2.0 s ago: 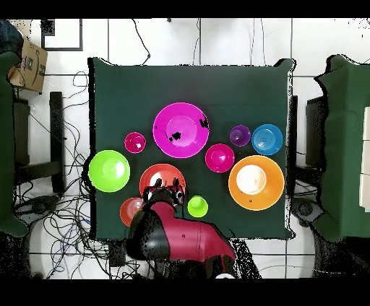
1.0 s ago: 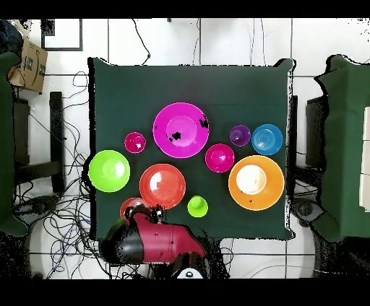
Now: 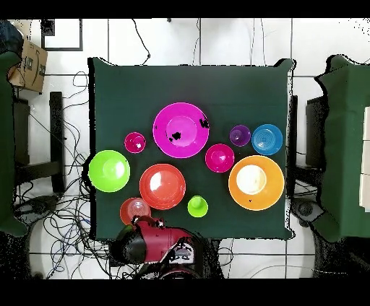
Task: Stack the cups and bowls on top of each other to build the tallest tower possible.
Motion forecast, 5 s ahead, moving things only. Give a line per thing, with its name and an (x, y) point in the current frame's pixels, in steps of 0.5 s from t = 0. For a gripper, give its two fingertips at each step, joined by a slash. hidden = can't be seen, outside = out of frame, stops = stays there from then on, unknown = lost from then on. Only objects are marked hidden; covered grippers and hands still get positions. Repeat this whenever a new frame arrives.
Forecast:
gripper: (149, 216)/(159, 218) (150, 220)/(161, 222) (148, 227)/(158, 228) (144, 229)/(154, 230) (145, 231)/(155, 233) (146, 233)/(156, 235) (144, 229)/(154, 231) (143, 222)/(153, 223) (141, 218)/(152, 220) stops

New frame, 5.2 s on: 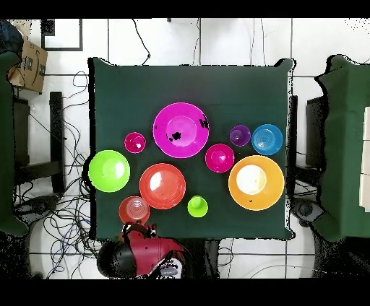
translucent red cup: (134, 211) (134, 211) (134, 211) (134, 211) (134, 211) (135, 212) (140, 217) stops

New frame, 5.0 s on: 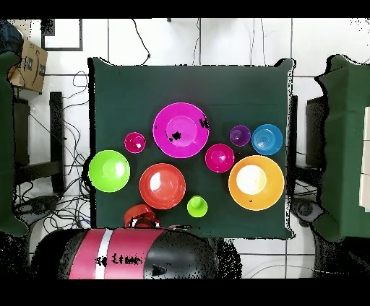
translucent red cup: (140, 218) (138, 218) (135, 217) (131, 214) (126, 203) (125, 201) (125, 197) (127, 193) (131, 190) (142, 175) (151, 159)
gripper: (143, 214)/(153, 216) (142, 214)/(151, 215) (140, 213)/(148, 215) (139, 211)/(146, 213) (139, 201)/(139, 201) (140, 198)/(140, 198) (140, 195)/(140, 195) (145, 196)/(145, 196) (153, 193)/(153, 193) (162, 173)/(162, 173) (171, 161)/(171, 161)

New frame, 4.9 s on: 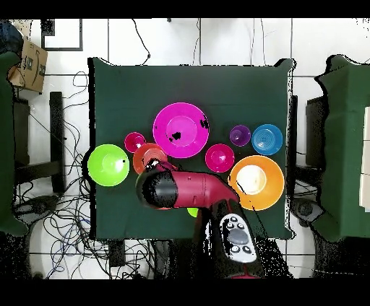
translucent red cup: (150, 160) (155, 154) (155, 150) (157, 145) (171, 139) (178, 140) (180, 137) stops
gripper: (168, 165)/(168, 165) (173, 158)/(173, 158) (173, 155)/(173, 155) (176, 149)/(176, 149) (188, 143)/(188, 143) (194, 144)/(194, 144) (194, 143)/(195, 144) (188, 139)/(198, 142) (184, 136)/(194, 139) (184, 134)/(194, 137) (173, 129)/(185, 132)

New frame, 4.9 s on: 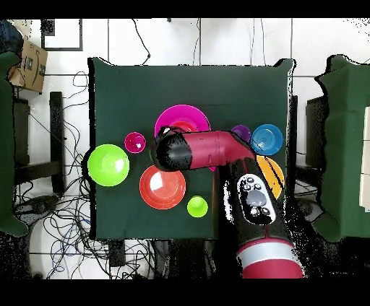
gripper: (174, 130)/(186, 133) (158, 132)/(170, 134) (153, 140)/(165, 142) (156, 142)/(168, 144) (156, 147)/(167, 149) (158, 148)/(169, 151) (157, 146)/(168, 149) (151, 147)/(163, 150) (147, 158)/(158, 160) (146, 164)/(158, 167) (147, 166)/(158, 169)

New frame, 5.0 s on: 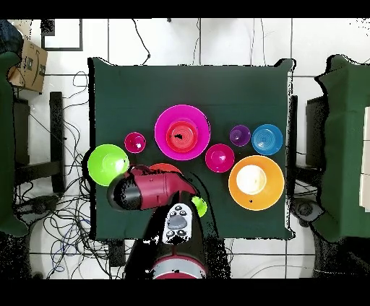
lime green bowl: (108, 165) (108, 165) (108, 165) (108, 165) (108, 165) (108, 165) (108, 165) (108, 165) (109, 166) (110, 169) (112, 173)
gripper: (147, 166)/(158, 168) (148, 170)/(158, 172) (148, 175)/(158, 177) (144, 172)/(155, 175) (134, 167)/(145, 170) (126, 168)/(137, 171) (119, 170)/(130, 173) (116, 174)/(127, 177) (118, 177)/(128, 180) (123, 181)/(133, 184) (125, 182)/(135, 185)

